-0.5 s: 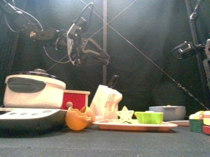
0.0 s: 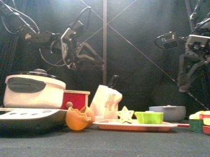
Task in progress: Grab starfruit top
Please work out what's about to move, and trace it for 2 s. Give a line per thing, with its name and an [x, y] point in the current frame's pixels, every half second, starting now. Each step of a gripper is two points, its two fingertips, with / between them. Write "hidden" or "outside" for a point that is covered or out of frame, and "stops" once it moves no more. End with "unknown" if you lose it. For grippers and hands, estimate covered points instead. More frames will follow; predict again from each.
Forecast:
left gripper: [104, 63]/[103, 69] [94, 66]/[92, 73] [88, 69]/[86, 75] stops
right gripper: [180, 89]/[183, 91] [150, 98]/[155, 100] [129, 108]/[136, 109] [121, 117]/[130, 115] [120, 123]/[129, 119]

